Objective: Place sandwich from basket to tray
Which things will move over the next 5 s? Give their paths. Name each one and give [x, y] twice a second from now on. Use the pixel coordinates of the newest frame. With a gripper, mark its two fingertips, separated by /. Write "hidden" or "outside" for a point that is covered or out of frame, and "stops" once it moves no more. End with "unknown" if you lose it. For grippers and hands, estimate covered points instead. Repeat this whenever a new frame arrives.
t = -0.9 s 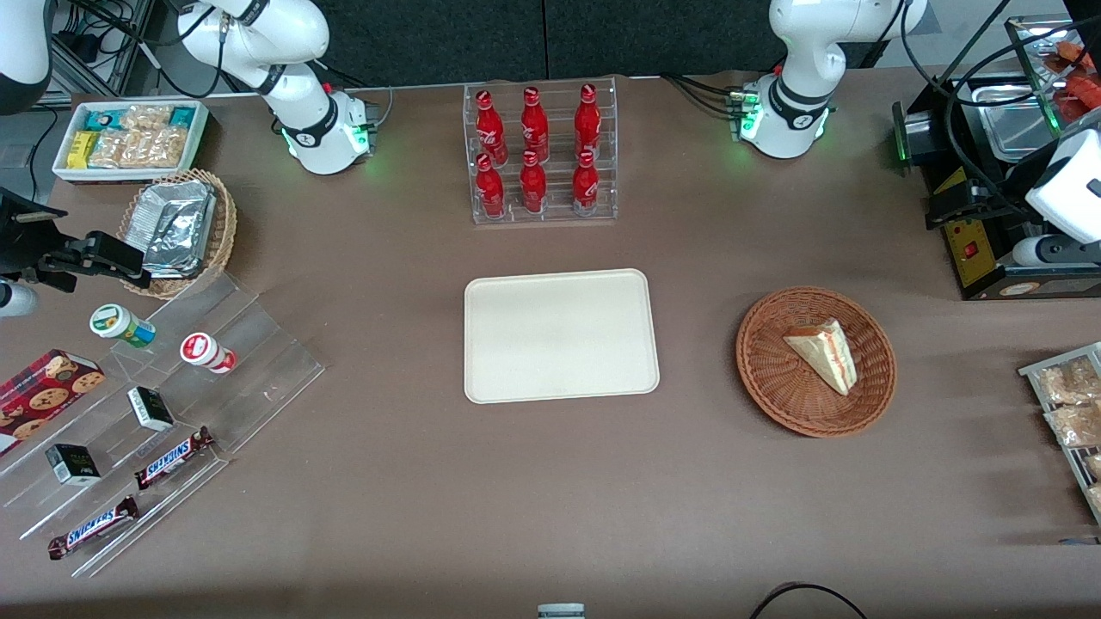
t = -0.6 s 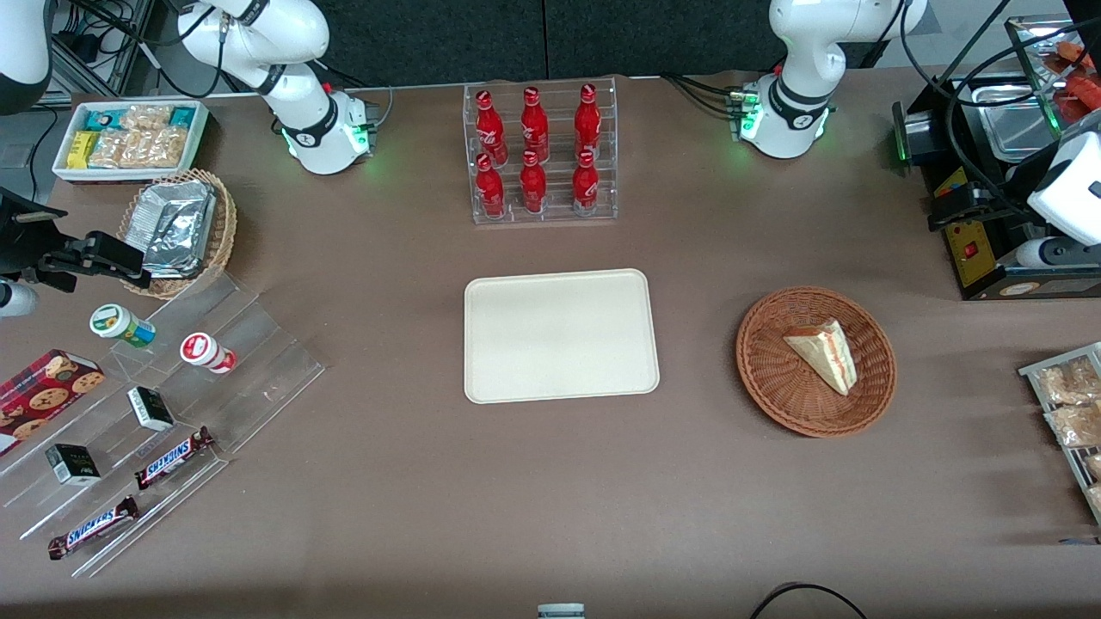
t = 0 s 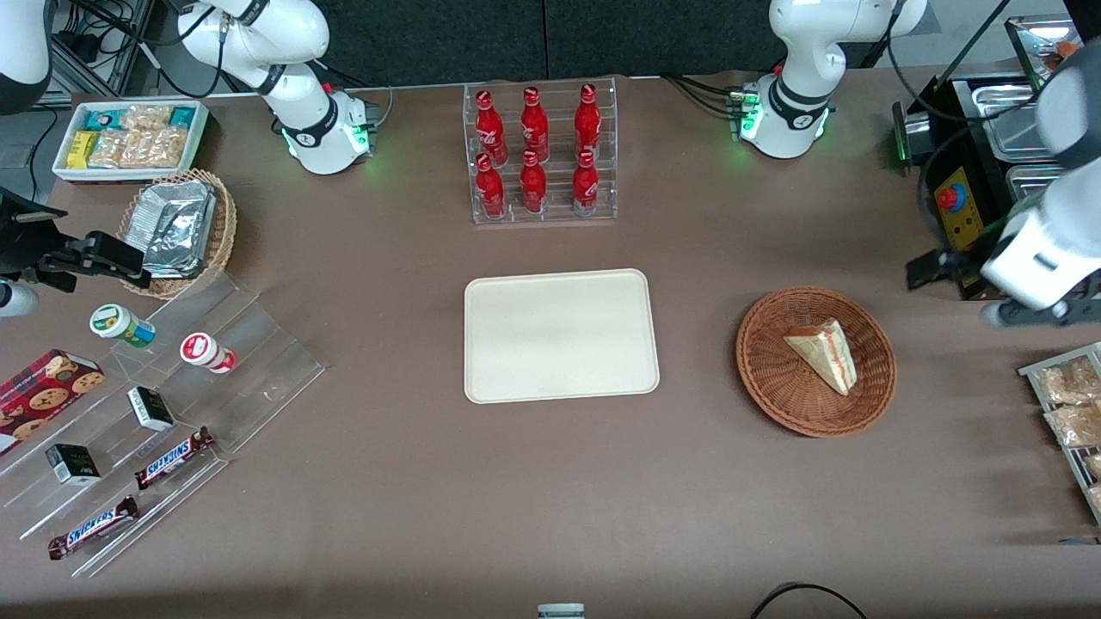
triangular sandwich: [826, 354] [826, 354] [826, 354] [826, 354] [826, 354] [827, 356] [854, 336] [759, 336] [660, 337] [585, 338] [561, 344]
gripper: [912, 284]/[977, 280] [881, 337]/[930, 323] [833, 355]/[869, 329] [813, 363]/[847, 336] [809, 362]/[836, 341] [818, 354]/[827, 347] [848, 326]/[854, 322] [743, 304]/[751, 302] [650, 309]/[657, 308] [578, 314]/[586, 314] [558, 326]/[565, 327]

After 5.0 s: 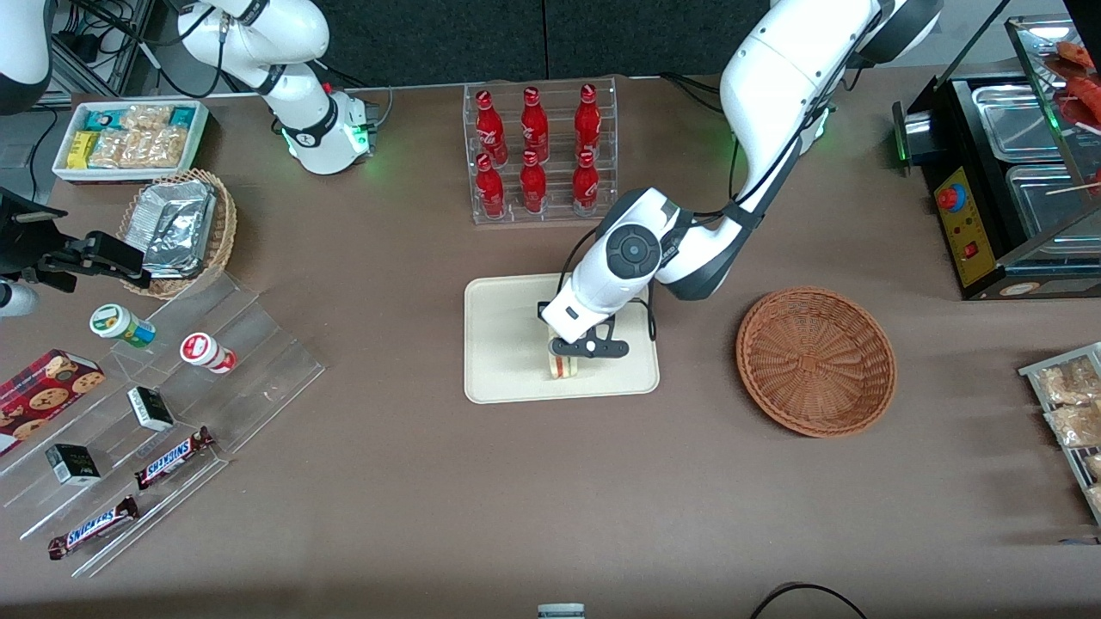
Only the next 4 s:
gripper: [558, 326]/[565, 327] [558, 330]/[565, 331] [548, 329]/[575, 329] [542, 327]/[587, 328] [583, 324]/[634, 320] [712, 311]/[768, 297] [861, 277]/[922, 267] [928, 238]/[996, 231] [949, 212]/[1022, 207]

